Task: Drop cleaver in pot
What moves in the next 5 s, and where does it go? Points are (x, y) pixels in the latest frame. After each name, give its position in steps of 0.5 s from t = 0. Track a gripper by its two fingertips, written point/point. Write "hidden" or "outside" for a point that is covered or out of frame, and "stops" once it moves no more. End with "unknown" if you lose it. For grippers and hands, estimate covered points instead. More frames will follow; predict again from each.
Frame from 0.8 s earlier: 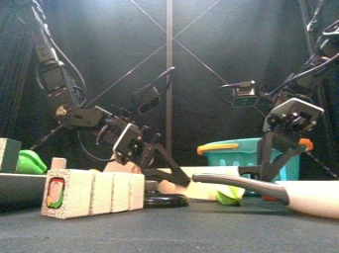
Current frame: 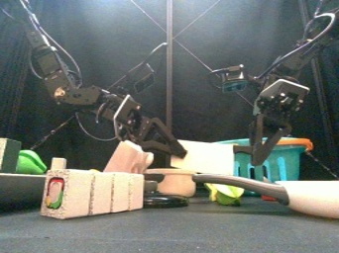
cleaver with black handle: (209, 156) (198, 133) (198, 125) (200, 125) (200, 126) (197, 123) (189, 126) (187, 143) (186, 153) (183, 159) (182, 163)
left gripper: (185, 155)/(180, 154) (188, 125)/(182, 126) (176, 104)/(173, 111) (170, 97)/(168, 107) (167, 95)/(165, 106) (158, 96)/(157, 107) (136, 95)/(137, 106) (118, 95)/(124, 108) (116, 100)/(122, 114) stops
right gripper: (257, 166)/(254, 163) (242, 141)/(239, 138) (242, 132)/(238, 129) (243, 131)/(239, 128) (244, 131)/(240, 128) (238, 126)/(235, 124) (226, 122)/(223, 120) (218, 131)/(214, 128) (212, 141)/(208, 138) (207, 147)/(203, 144) (206, 147)/(200, 145)

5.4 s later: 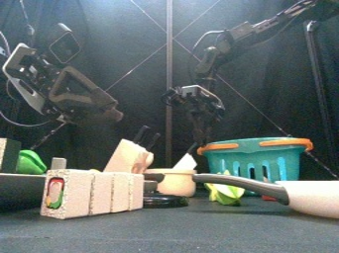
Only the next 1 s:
right gripper: (206, 146)/(197, 145) (201, 143)/(194, 141) (194, 137)/(185, 134)

